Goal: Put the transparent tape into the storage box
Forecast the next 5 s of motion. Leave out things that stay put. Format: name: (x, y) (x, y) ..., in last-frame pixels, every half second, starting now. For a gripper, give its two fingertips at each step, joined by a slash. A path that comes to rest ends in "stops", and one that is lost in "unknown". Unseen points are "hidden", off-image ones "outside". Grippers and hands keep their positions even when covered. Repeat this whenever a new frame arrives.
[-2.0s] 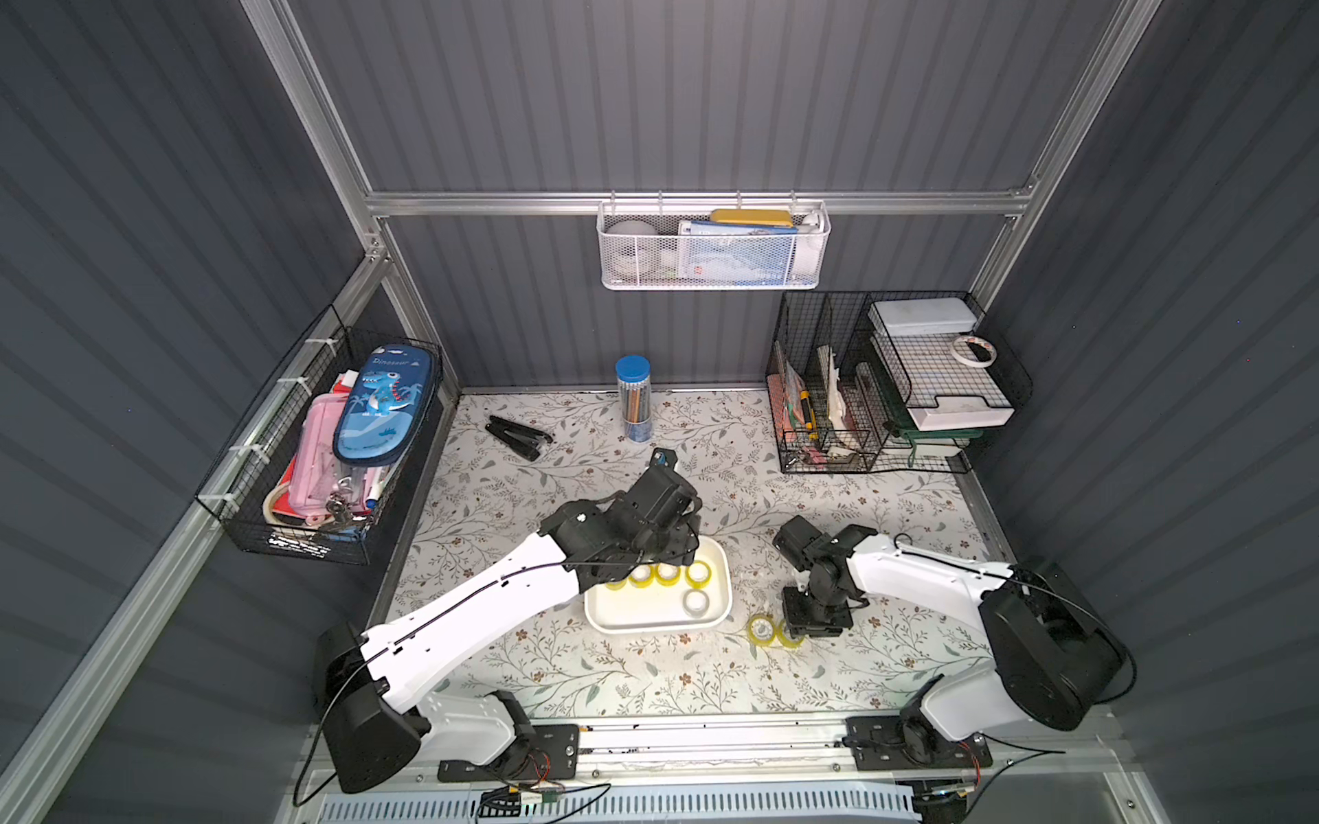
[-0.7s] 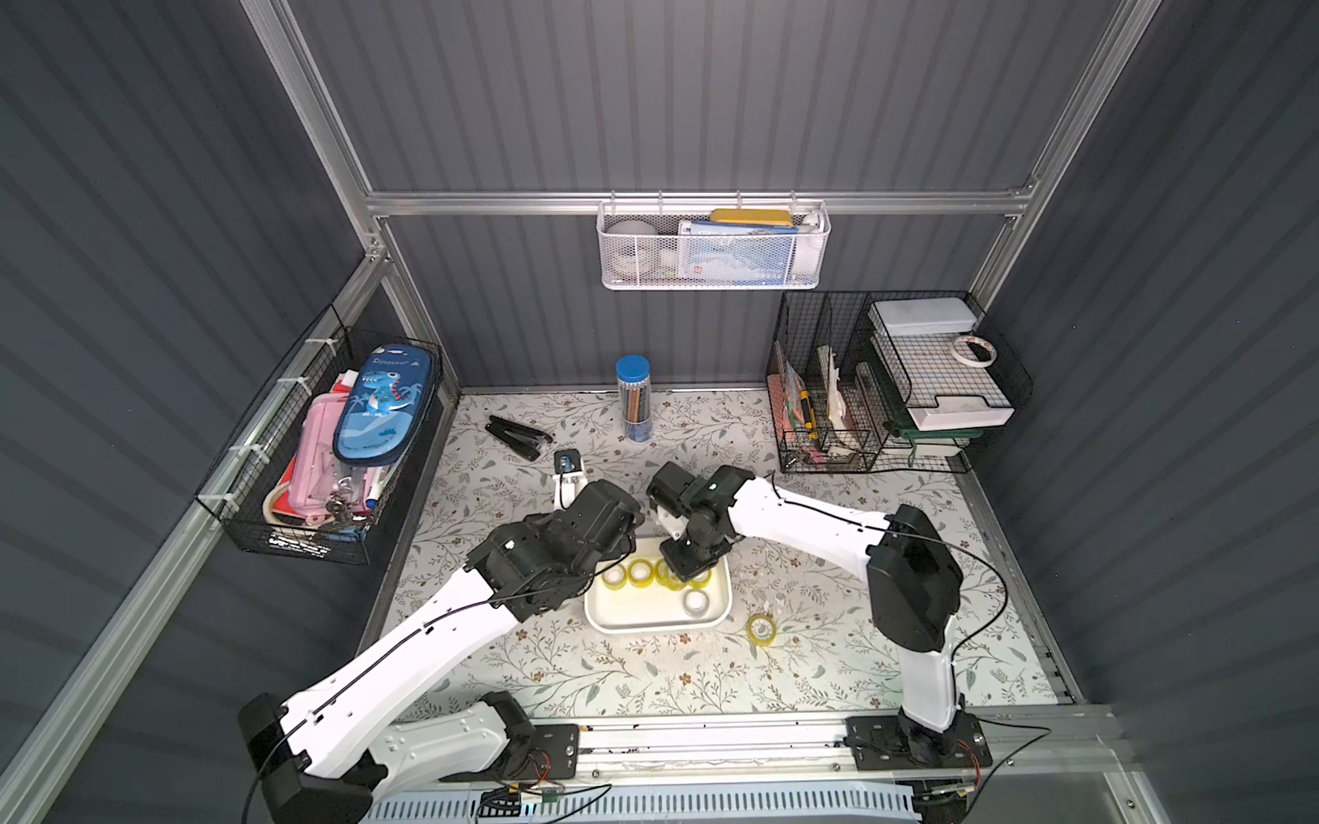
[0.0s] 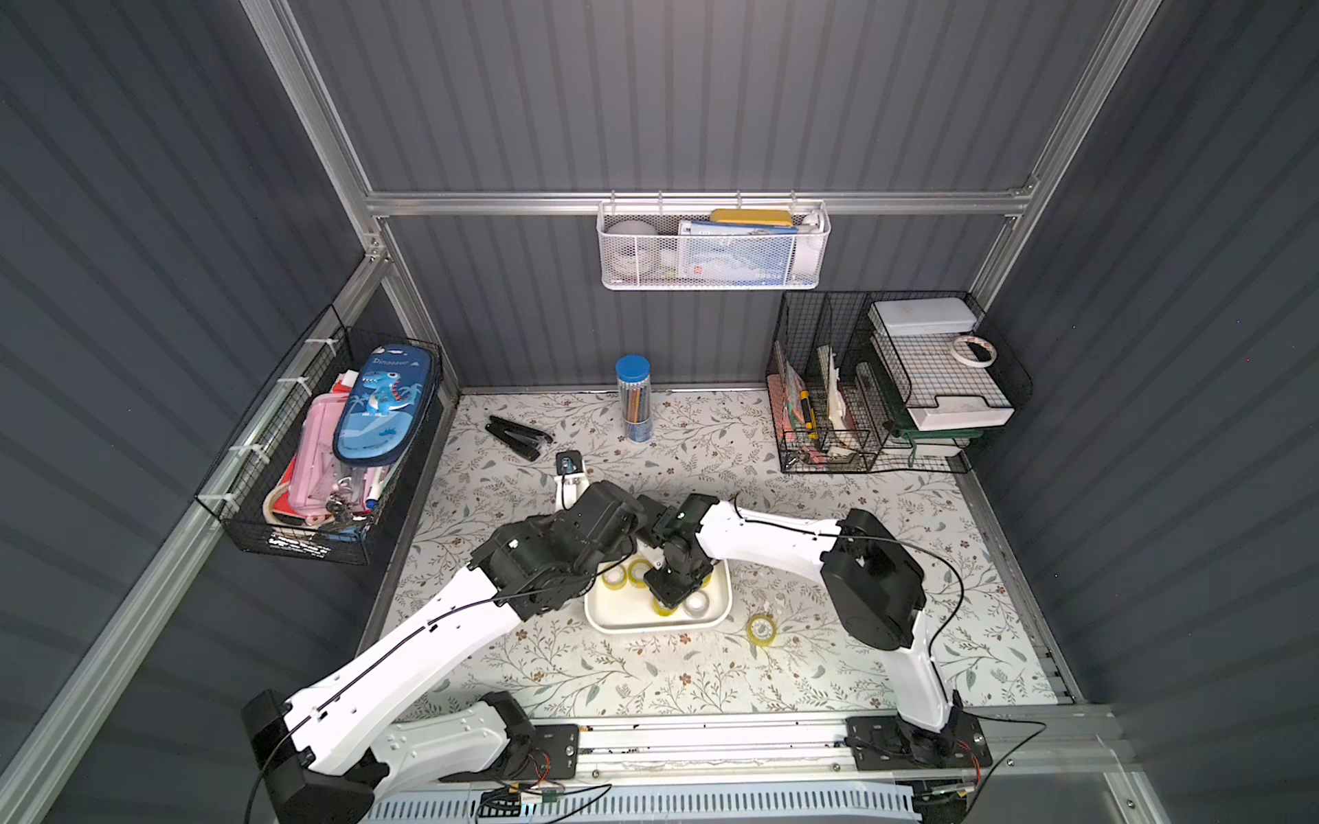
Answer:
left gripper: (608, 550)/(629, 550) (610, 549)/(630, 549) (612, 548)/(632, 548) (655, 541)/(676, 543) (735, 574)/(755, 563) (752, 601)/(774, 586) (750, 617)/(772, 605) (750, 626)/(771, 618) (752, 632)/(771, 623) stops
right gripper: (659, 597)/(672, 606) (660, 593)/(675, 601) (661, 588)/(678, 596) (736, 529)/(749, 539) (815, 531)/(816, 543) (839, 541)/(834, 553) stops

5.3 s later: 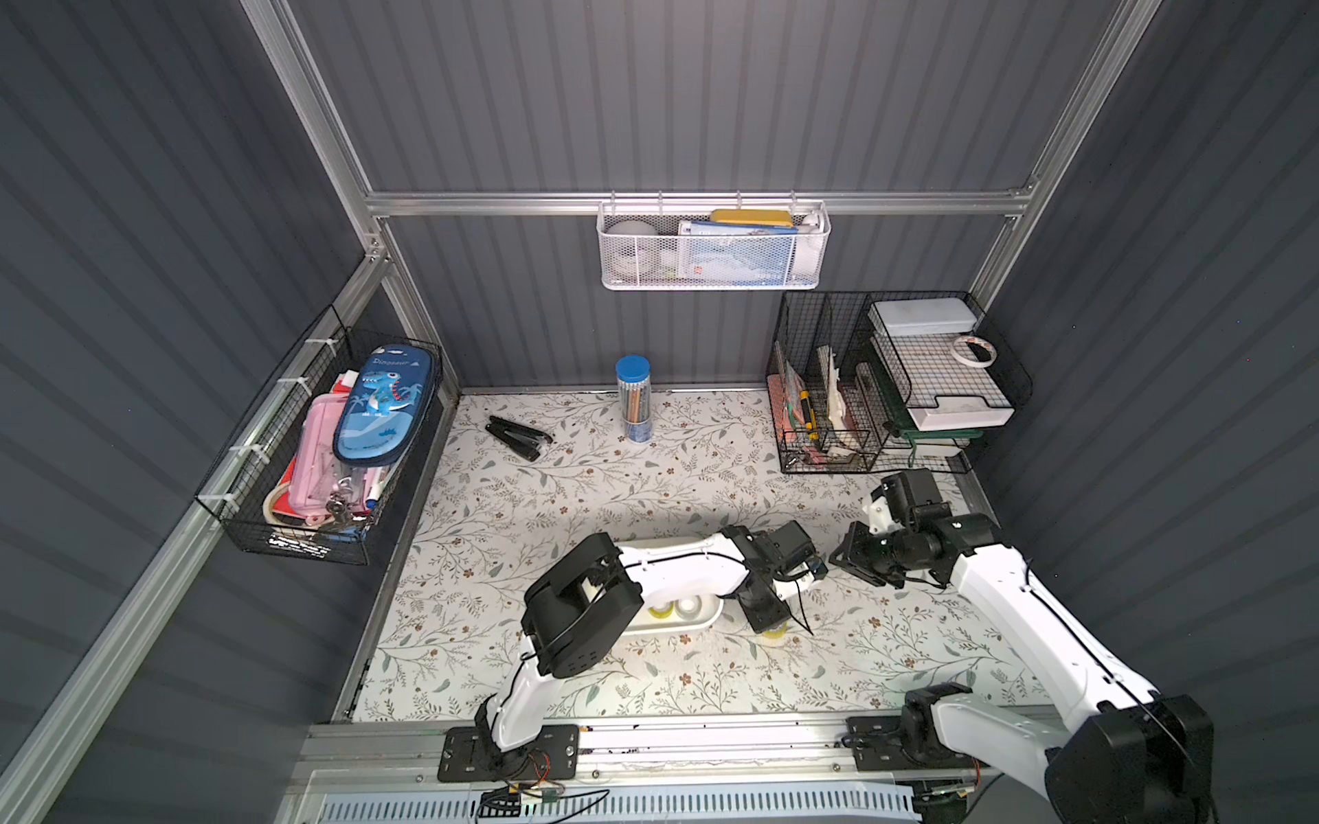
yellowish transparent tape roll: (773, 626) (794, 589) hidden hidden hidden hidden hidden hidden (631, 608) stops
left gripper: (763, 630)/(779, 624) (744, 592)/(760, 584) (652, 580)/(666, 580) (620, 607)/(635, 607) (620, 609)/(635, 609) (621, 616)/(637, 616) (620, 616)/(641, 616) (607, 579)/(632, 579) (568, 535)/(597, 535) (519, 516)/(555, 516) (510, 519)/(553, 519)
right gripper: (837, 546)/(831, 558) (828, 538)/(822, 550) (809, 529)/(805, 541) (795, 527)/(793, 540) (795, 527)/(791, 540) (795, 527)/(791, 540) (780, 529)/(787, 540) (756, 510)/(777, 523) (768, 485)/(792, 499) (821, 468)/(838, 482) (857, 475)/(862, 492)

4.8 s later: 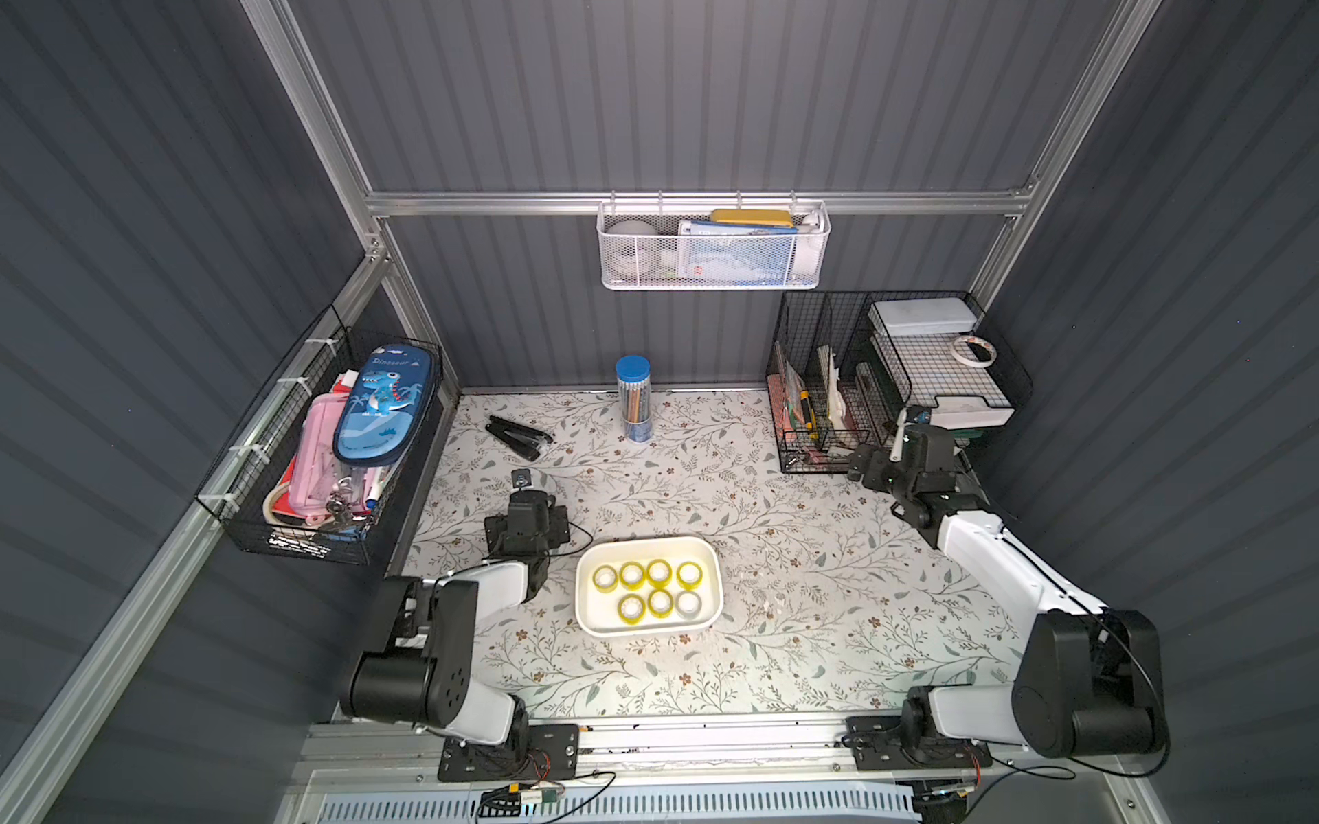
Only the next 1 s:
right gripper: (851, 463)/(859, 480) (860, 490)/(860, 509) (846, 503)/(846, 526)

